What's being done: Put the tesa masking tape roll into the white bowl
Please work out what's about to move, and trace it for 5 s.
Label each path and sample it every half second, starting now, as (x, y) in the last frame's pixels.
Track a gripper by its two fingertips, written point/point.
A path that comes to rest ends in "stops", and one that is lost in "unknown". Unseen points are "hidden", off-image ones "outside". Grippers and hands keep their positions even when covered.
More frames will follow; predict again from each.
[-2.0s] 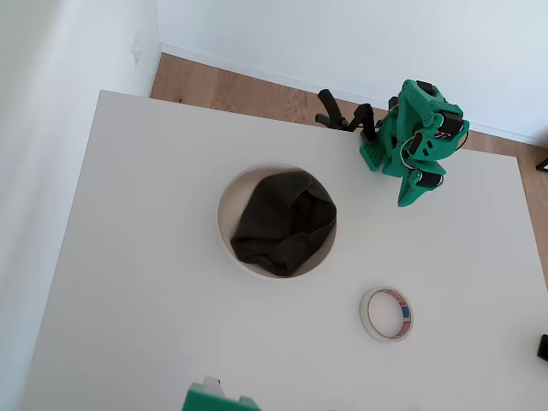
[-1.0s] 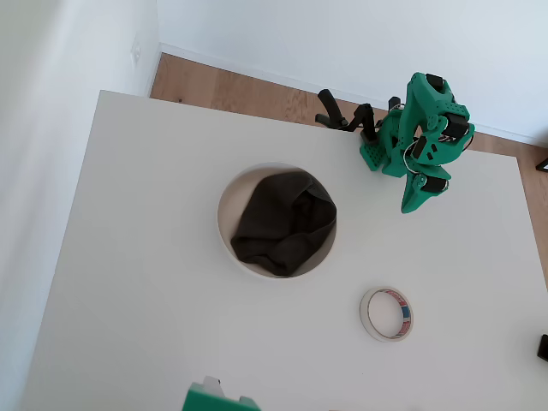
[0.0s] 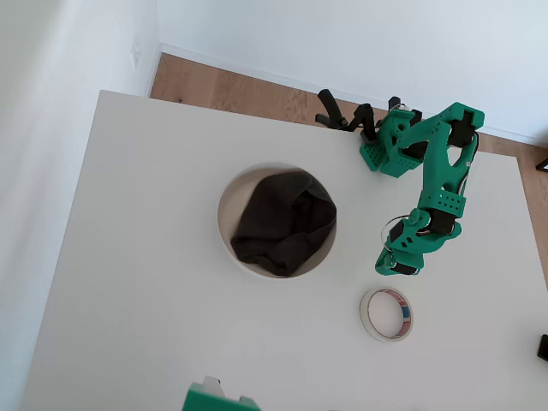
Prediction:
white masking tape roll: (386, 314) (386, 314) (386, 314) (386, 314) (386, 314) (386, 314) (386, 314) (386, 314) (386, 314) (392, 315) (405, 316)
gripper: (376, 271)/(376, 271) (385, 281)/(385, 281) (398, 291)/(399, 294) (402, 290)/(405, 308) (397, 286)/(398, 300) (399, 289)/(400, 302) (391, 289)/(391, 301) (387, 288)/(388, 305) (387, 289)/(388, 306) (387, 290)/(388, 304) (391, 292)/(391, 296)

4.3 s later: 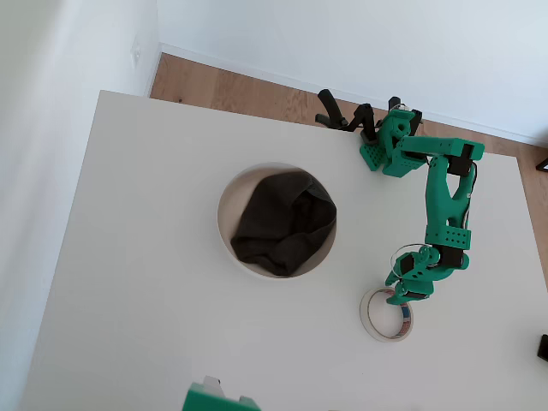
white masking tape roll: (386, 314) (400, 315) (413, 316) (410, 311) (340, 280) (270, 249) (258, 246) (249, 235) (242, 227) (247, 227) (258, 224)
gripper: (386, 289)/(387, 304) (391, 293)/(391, 296) (396, 294)/(397, 297) (407, 289)/(408, 292) (313, 221)/(312, 222) (266, 227)/(264, 228) (282, 248)/(280, 250) (264, 227)/(262, 228) (256, 222)/(254, 223) (262, 220)/(260, 220) (275, 215)/(272, 216)

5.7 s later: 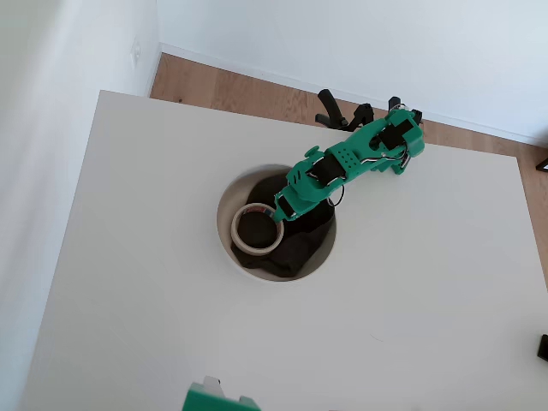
gripper: (282, 219)/(274, 222) (279, 219)/(279, 219) (267, 219)/(267, 219) (295, 220)/(295, 220) (431, 223)/(431, 223) (480, 188)/(480, 188) (435, 205)/(435, 205) (417, 215)/(417, 215) (405, 214)/(405, 214) (399, 211)/(399, 211) (400, 211)/(400, 211)

